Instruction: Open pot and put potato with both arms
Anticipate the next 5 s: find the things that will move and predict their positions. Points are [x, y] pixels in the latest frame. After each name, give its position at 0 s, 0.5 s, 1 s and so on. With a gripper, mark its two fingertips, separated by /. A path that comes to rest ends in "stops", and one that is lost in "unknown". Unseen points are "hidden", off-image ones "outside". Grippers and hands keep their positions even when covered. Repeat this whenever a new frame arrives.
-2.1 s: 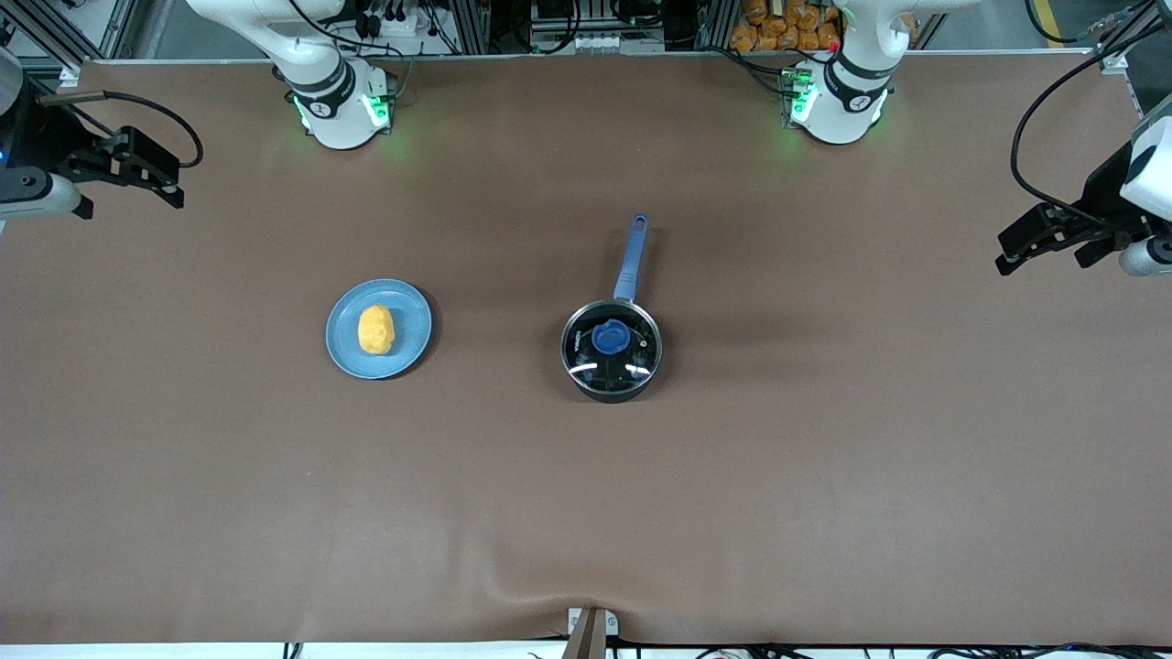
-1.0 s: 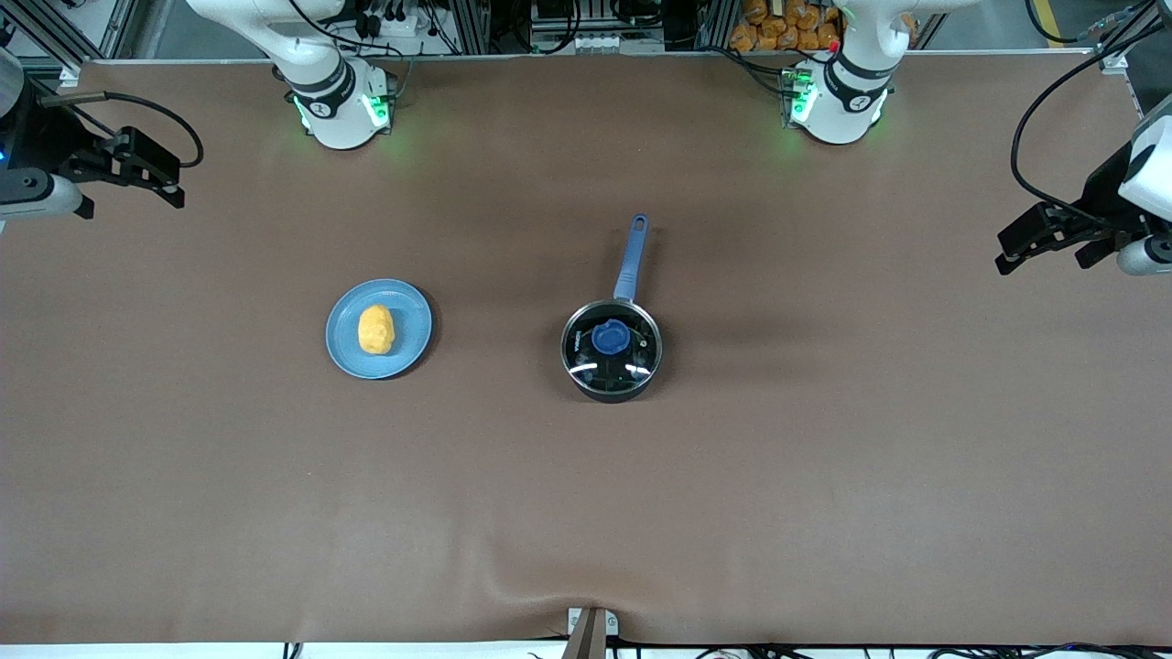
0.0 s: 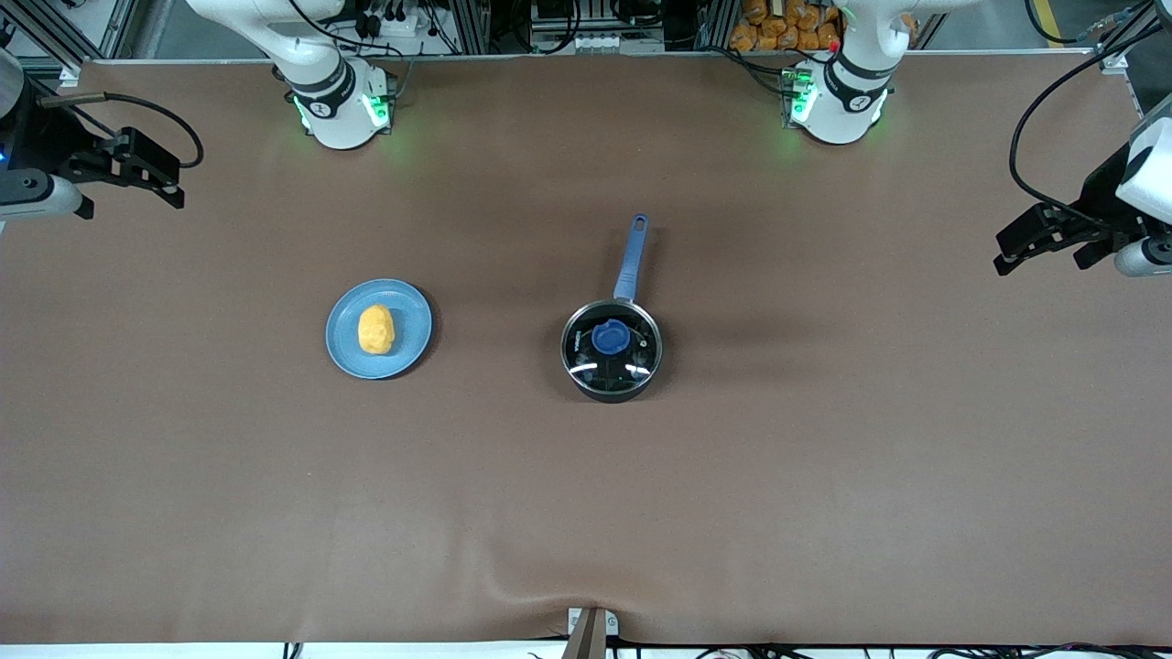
robot's left gripper: [1002, 270]/[1075, 263] [1003, 270]/[1076, 263] [1001, 271]/[1075, 264] [953, 274]/[1025, 269] [850, 287]/[917, 281] [732, 312]/[792, 301] [658, 321]/[713, 307] [604, 327]/[656, 312] [595, 332]/[645, 317] [586, 338]/[635, 323] [588, 340]/[637, 325]

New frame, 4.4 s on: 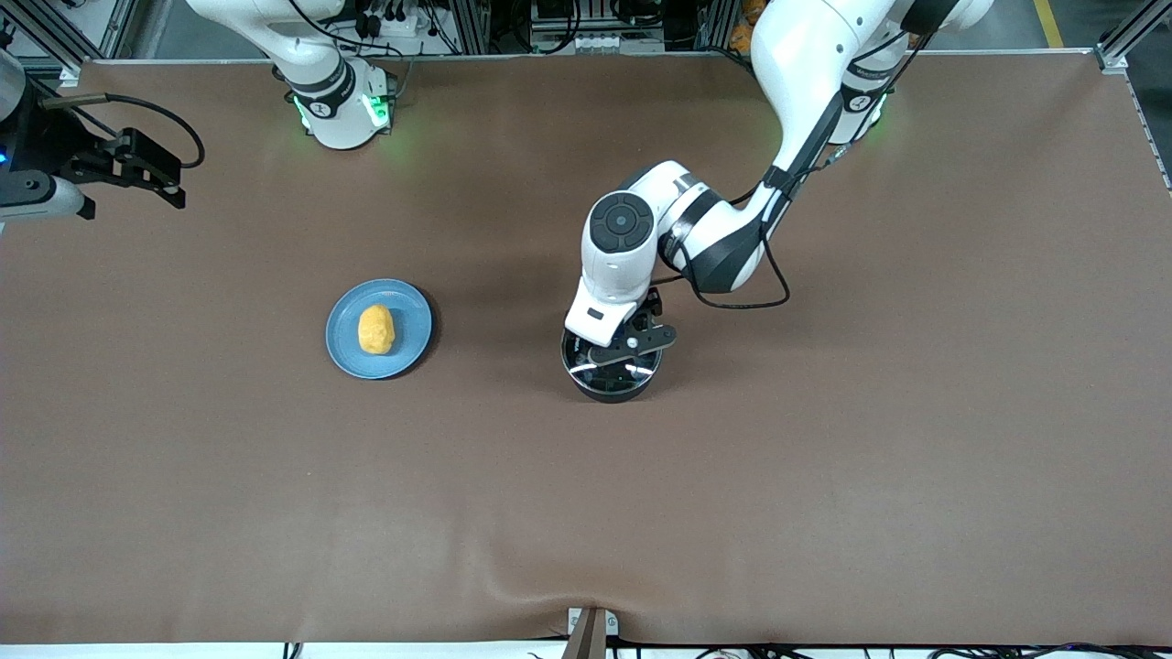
glass pot lid with blue knob: [612, 346] [614, 346] [617, 346] [624, 348] [654, 359] [729, 364] [818, 359] [837, 359] [851, 362] [846, 365] [839, 367]
robot's left gripper: [586, 336]/[636, 322] [587, 339]/[637, 325] [589, 341]/[635, 326] [593, 344]/[625, 333] [609, 355]/[642, 343] [696, 355]/[731, 343] [794, 354]/[828, 346] [814, 351]/[845, 346] [835, 354]/[865, 351] [824, 359]/[864, 356] [827, 364]/[875, 360]
robot's right gripper: [97, 212]/[180, 201] [97, 212]/[180, 201] [97, 212]/[180, 201] [97, 212]/[180, 201] [97, 212]/[180, 201] [98, 213]/[181, 202] [146, 264]/[220, 254] [197, 301]/[266, 286] [248, 335]/[309, 331] [316, 341]/[368, 339] [334, 332]/[382, 330]

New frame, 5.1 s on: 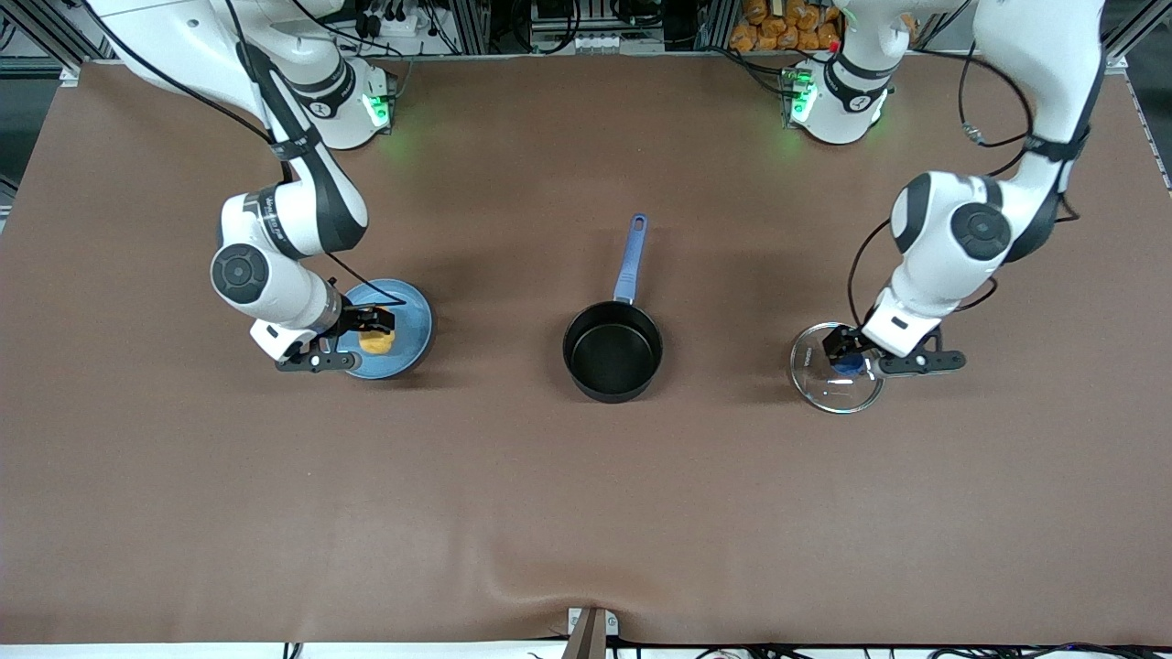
yellow potato: [375, 329] [375, 331] [376, 335] [421, 351] [541, 361] [603, 357] [619, 356] stops
robot's left gripper: [834, 362]/[883, 358] [882, 332]/[942, 326] [935, 294]/[1003, 287] [966, 277]/[1038, 270] [970, 276]/[1043, 269] [976, 261]/[1052, 256] [976, 258]/[1050, 253] [975, 258]/[1049, 253] [980, 256]/[1055, 252] stops
robot's right gripper: [336, 332]/[384, 329] [350, 329]/[394, 326] [360, 331]/[388, 326] [400, 344]/[432, 344] [526, 351]/[560, 354] [593, 348]/[624, 351] [606, 343]/[636, 345] [601, 347]/[630, 349] [594, 355]/[634, 356] [587, 356]/[636, 358] [572, 340]/[629, 345]

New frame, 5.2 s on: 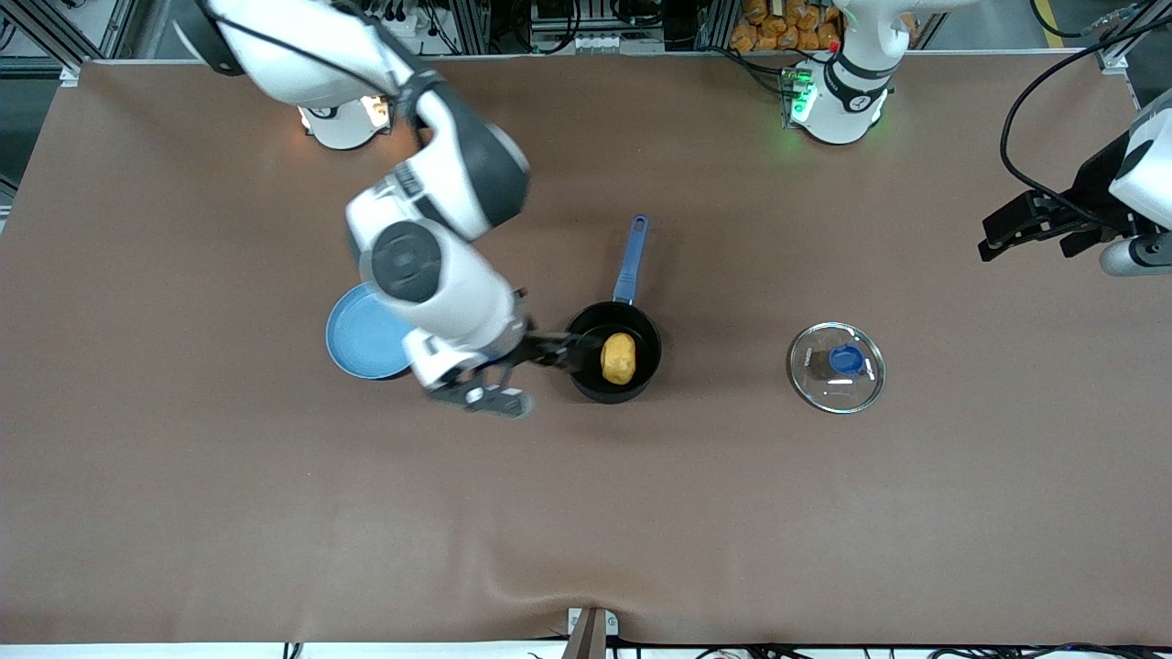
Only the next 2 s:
robot's right gripper: [509, 356]/[567, 366] [390, 383]/[445, 405] [210, 340]/[270, 358] [110, 279]/[186, 284] [106, 237]/[186, 235]

